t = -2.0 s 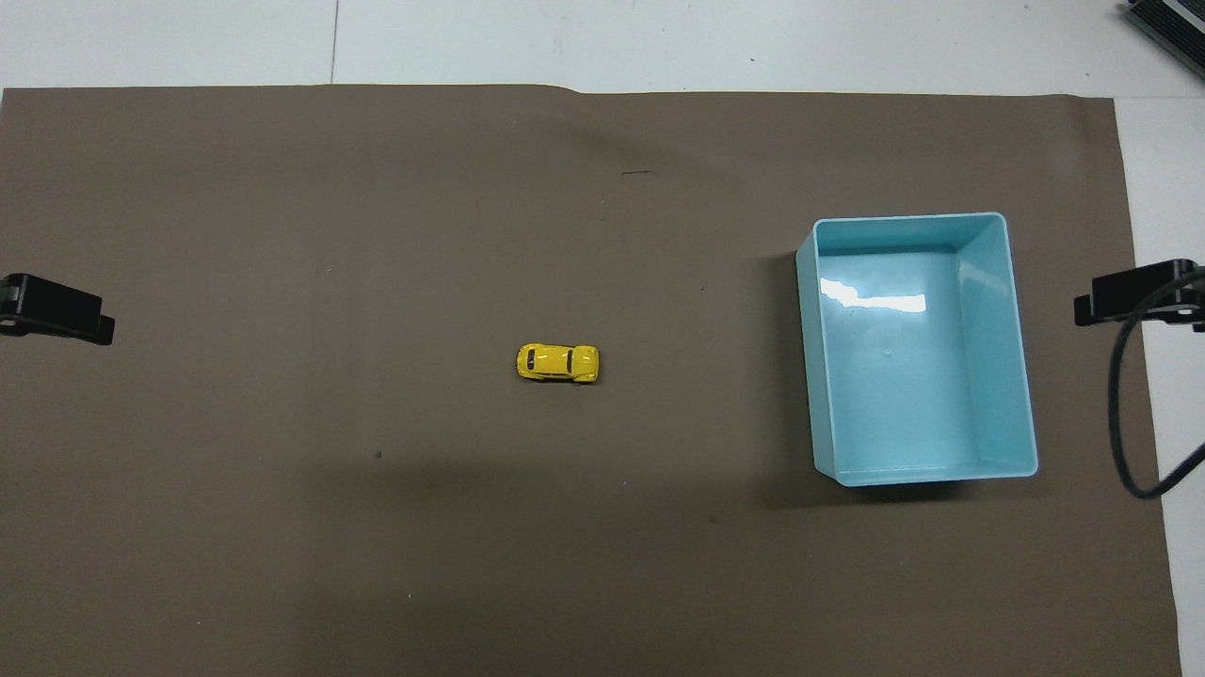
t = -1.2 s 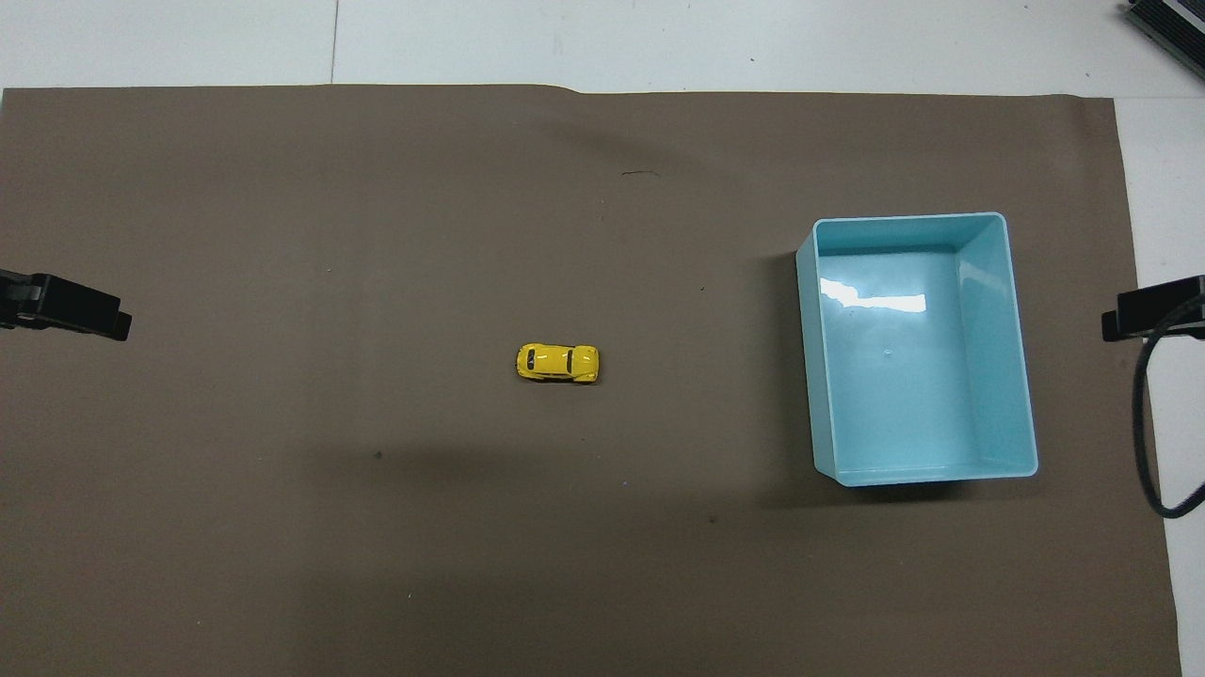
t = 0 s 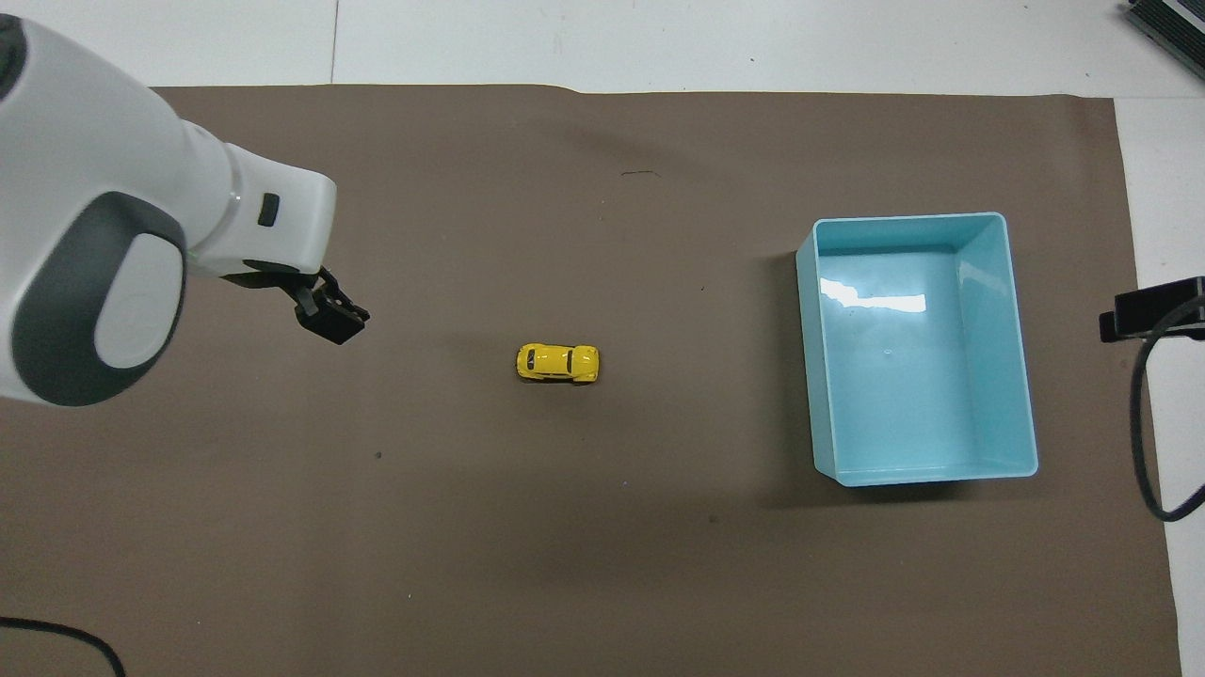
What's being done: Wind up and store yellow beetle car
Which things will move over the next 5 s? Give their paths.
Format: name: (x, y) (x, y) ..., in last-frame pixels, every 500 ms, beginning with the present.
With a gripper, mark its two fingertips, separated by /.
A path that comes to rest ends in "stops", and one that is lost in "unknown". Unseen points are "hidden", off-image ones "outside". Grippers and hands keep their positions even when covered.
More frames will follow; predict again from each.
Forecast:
yellow beetle toy car: (559, 363) (559, 363) hidden hidden hidden hidden hidden hidden hidden (437, 355) (402, 354)
robot's left gripper: (381, 320)/(341, 249) (472, 337)/(453, 267) (535, 370)/(526, 301) (569, 401)/(561, 337) (563, 393)/(556, 339) (559, 378)/(555, 347) (540, 373)/(534, 343) (505, 372)/(500, 342) (467, 372)/(465, 341) (422, 368)/(421, 337) (396, 365)/(396, 334)

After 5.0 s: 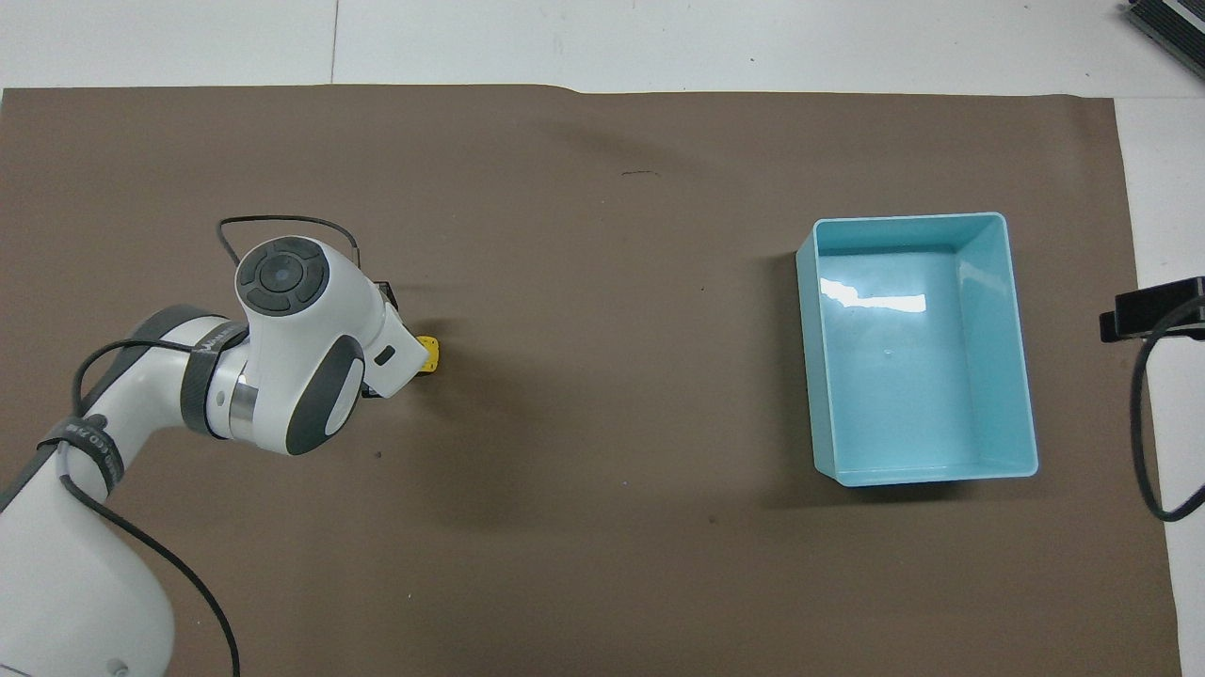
yellow beetle toy car: (399, 354) (514, 361) (716, 372) (747, 374) (761, 374) stops
robot's left gripper: (396, 365)/(396, 334) (377, 372)/(376, 312) (307, 335)/(260, 272) (213, 285)/(123, 269) (108, 308)/(3, 309) (100, 311)/outside stops
robot's right gripper: outside/(1116, 323) outside/(1116, 323) outside/(1116, 323) outside/(1116, 323) outside/(1117, 323) outside/(1101, 347) (1122, 318)/(1042, 399) (986, 296)/(952, 399) (880, 291)/(868, 386) (805, 290)/(805, 371) (793, 309)/(797, 384)

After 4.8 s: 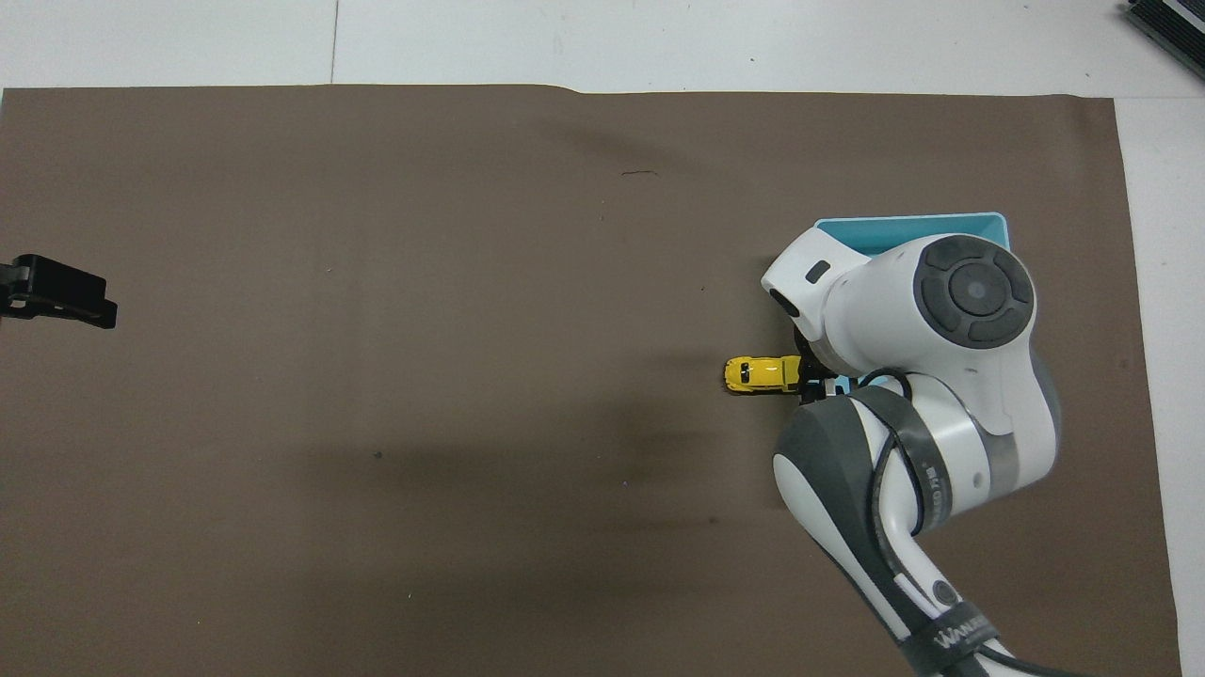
yellow beetle toy car: (766, 374) (766, 374) (766, 374) (765, 371) (739, 364) (729, 346) (770, 330) (847, 331) (913, 350) (898, 375) (892, 382)
robot's right gripper: (795, 301)/(799, 379) (782, 325)/(786, 396) (768, 328)/(772, 393) (766, 348)/(768, 378) (742, 346)/(743, 374) (726, 325)/(726, 355) (783, 304)/(783, 337) (883, 301)/(887, 333) (916, 337)/(922, 368) (901, 354)/(907, 384) (895, 362)/(900, 391)

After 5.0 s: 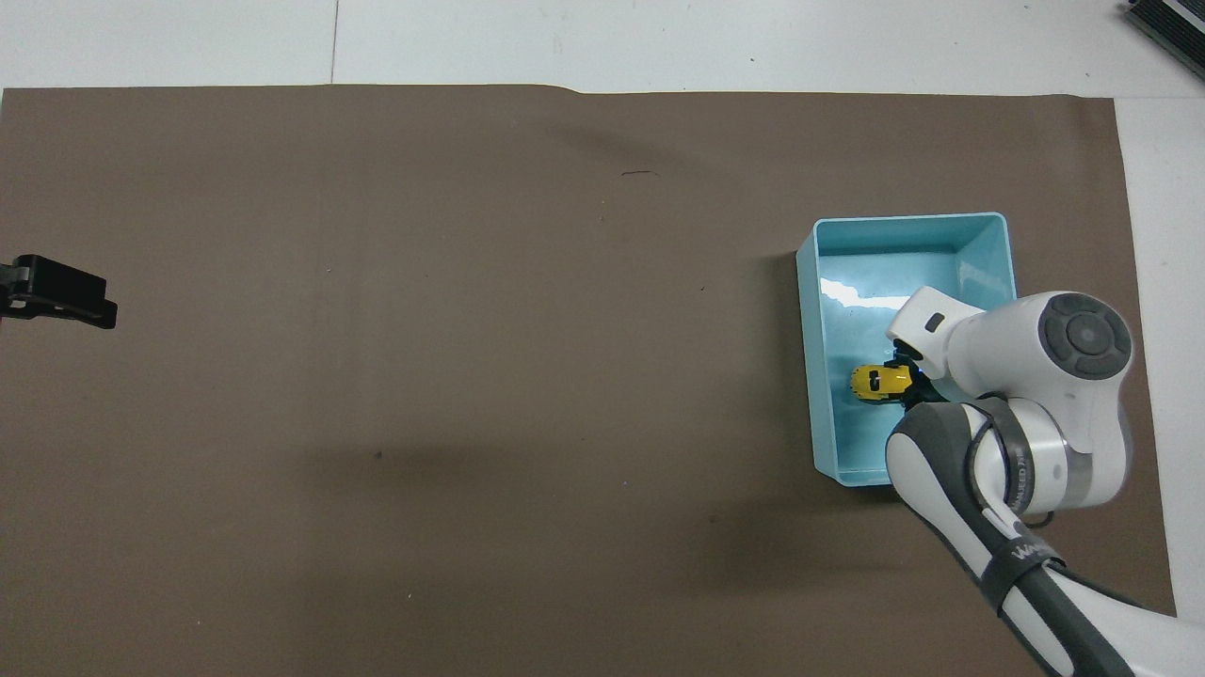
robot's right gripper: (896, 362)/(901, 390) (893, 354)/(901, 399) (917, 311)/(925, 382) (979, 274)/(961, 353) (1069, 277)/(1001, 344) (1108, 283)/(1006, 303) (1148, 279)/(1040, 283) (1172, 279)/(1064, 280) (1174, 279)/(1066, 280) (1175, 279)/(1066, 280) (1185, 280)/(1076, 279)

